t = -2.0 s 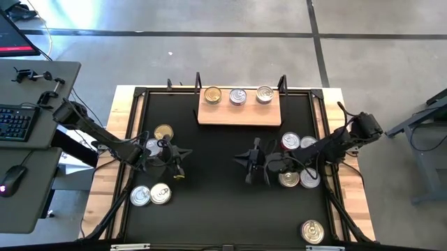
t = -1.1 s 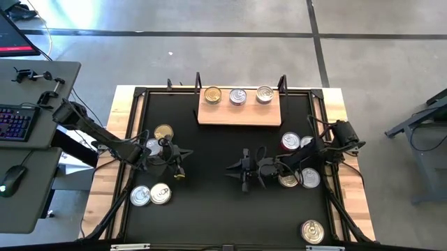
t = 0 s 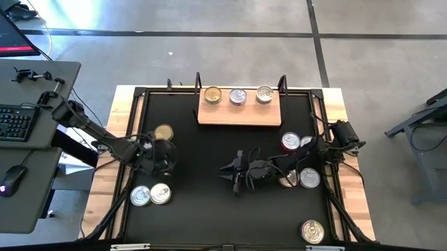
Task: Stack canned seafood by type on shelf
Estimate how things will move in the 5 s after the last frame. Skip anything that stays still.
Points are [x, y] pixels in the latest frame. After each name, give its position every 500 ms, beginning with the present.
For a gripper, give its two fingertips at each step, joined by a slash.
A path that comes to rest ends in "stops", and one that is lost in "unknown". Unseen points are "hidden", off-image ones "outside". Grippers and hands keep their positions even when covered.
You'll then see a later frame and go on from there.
silver can: [154, 147] [154, 147] [169, 157] [184, 166] [184, 166] [184, 166] [186, 167] [200, 167] [211, 166] [217, 163] [222, 160]
pale gold pull-tab can: [161, 193] [161, 193] [161, 193] [161, 193] [163, 194] [171, 192] stops
left gripper: [164, 146]/[166, 153] [153, 140]/[156, 155] [168, 149]/[173, 164] [183, 158]/[190, 174] [179, 159]/[192, 172] [181, 157]/[193, 172] [183, 157]/[194, 173] [199, 157]/[207, 174] [210, 157]/[217, 174] [214, 154]/[223, 171] [218, 152]/[229, 168]
right gripper: [219, 169]/[219, 176] [219, 168]/[218, 175] [219, 168]/[218, 175] [219, 168]/[219, 175] [220, 169]/[219, 176] [221, 174]/[220, 182] [222, 175]/[222, 183] [223, 177]/[224, 185] [227, 178]/[227, 187] [235, 180]/[235, 190] [243, 182]/[244, 193]

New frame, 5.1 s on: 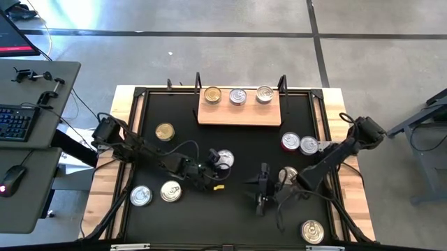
silver can: [223, 160] [232, 140] [239, 123] [239, 120] [238, 116] stops
champagne-lidded can: [288, 176] [288, 176] [288, 176] [288, 176] [288, 176] [288, 176] [288, 176] [288, 176] [287, 176] [284, 174] [282, 170]
left gripper: [219, 151]/[230, 167] [230, 131]/[236, 148] [239, 114]/[242, 131] [237, 111]/[242, 128] [236, 108]/[242, 124] [227, 118]/[233, 134] [215, 142]/[217, 151] [213, 150]/[213, 154] [217, 151]/[217, 153] stops
right gripper: [244, 182]/[245, 193] [246, 180]/[247, 192] [248, 179]/[248, 190] [248, 179]/[248, 190] [248, 179]/[248, 190] [254, 179]/[253, 189] [270, 178]/[267, 188] [285, 176]/[277, 186] [291, 174]/[277, 182] stops

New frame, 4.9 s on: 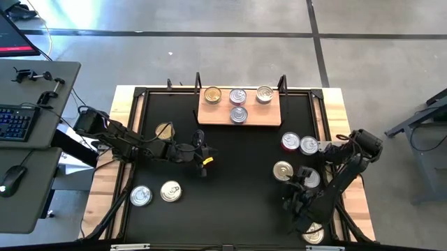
champagne-lidded can: [283, 171] [276, 166] [271, 165] [268, 168] [264, 167] [261, 165] [258, 163] [259, 162] [262, 163] [265, 165] [265, 167]
right gripper: [295, 174]/[281, 181] [287, 170]/[276, 177] [281, 169]/[272, 176] [278, 171]/[268, 177] [275, 170]/[265, 177] [272, 169]/[262, 177] [269, 168]/[258, 176] [267, 163]/[254, 172] [269, 162]/[255, 171] stops

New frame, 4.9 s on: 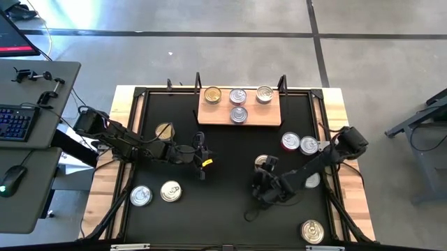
champagne-lidded can: [265, 165] [267, 172] [268, 171] [266, 167] [265, 165] [264, 165] [259, 165] [255, 166] [241, 166] [232, 165] [234, 164]
left gripper: [216, 154]/[216, 156] [216, 154]/[216, 156] [216, 154]/[216, 156] [216, 154]/[216, 156] [216, 154]/[216, 156] [217, 154]/[217, 157] [218, 155]/[218, 160] [218, 157]/[218, 163] [223, 161]/[221, 172] [226, 161]/[225, 176] [232, 155]/[233, 173]
right gripper: [271, 161]/[256, 171] [275, 167]/[259, 176] [276, 168]/[260, 176] [276, 168]/[260, 175] [275, 167]/[260, 176] [272, 166]/[259, 175] [267, 163]/[256, 176] [262, 160]/[253, 178] [250, 161]/[245, 178] [248, 167]/[244, 180] [249, 168]/[242, 180]

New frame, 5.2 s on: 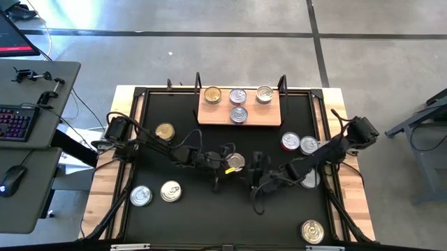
champagne-lidded can: [235, 162] [235, 161] [239, 157] [242, 153] [245, 149] [255, 131] [265, 114] [265, 112] [265, 111] stops
left gripper: [235, 153]/[237, 172] [234, 152]/[238, 169] [229, 152]/[232, 169] [224, 152]/[225, 168] [219, 151]/[219, 167] [207, 153]/[205, 169] [196, 154]/[193, 170] stops
right gripper: [247, 167]/[240, 178] [247, 162]/[238, 173] [249, 158]/[239, 168] [251, 153]/[239, 163] [253, 148]/[240, 158] [263, 129]/[248, 138] [272, 112]/[257, 119] [272, 109]/[257, 118] [272, 106]/[258, 116] [273, 103]/[258, 115] [272, 107]/[254, 113]

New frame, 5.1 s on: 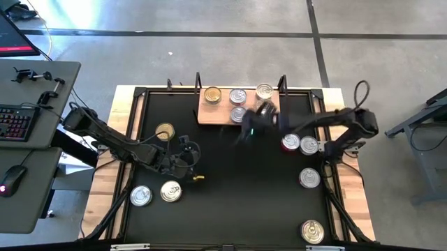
yellow gold can: [165, 132] [165, 132] [165, 132] [165, 132] hidden [186, 152] [196, 164] [213, 184] [230, 204] [229, 197] [229, 190]
left gripper: [194, 157]/[191, 172] [197, 154]/[195, 166] [201, 152]/[198, 160] [189, 144]/[187, 155] [173, 131]/[172, 146] [181, 136]/[179, 153] [193, 146]/[189, 163] [199, 150]/[196, 166] [205, 153]/[202, 169] [219, 167]/[212, 183] [233, 181]/[222, 197]
right gripper: [272, 108]/[253, 113] [264, 131]/[249, 134] [257, 153]/[245, 155] [249, 166]/[239, 167] [244, 170]/[235, 172] [244, 175]/[236, 176] [243, 180]/[233, 182] [240, 188]/[228, 189] [237, 196]/[223, 195] [242, 195]/[232, 199] [247, 195]/[241, 203]

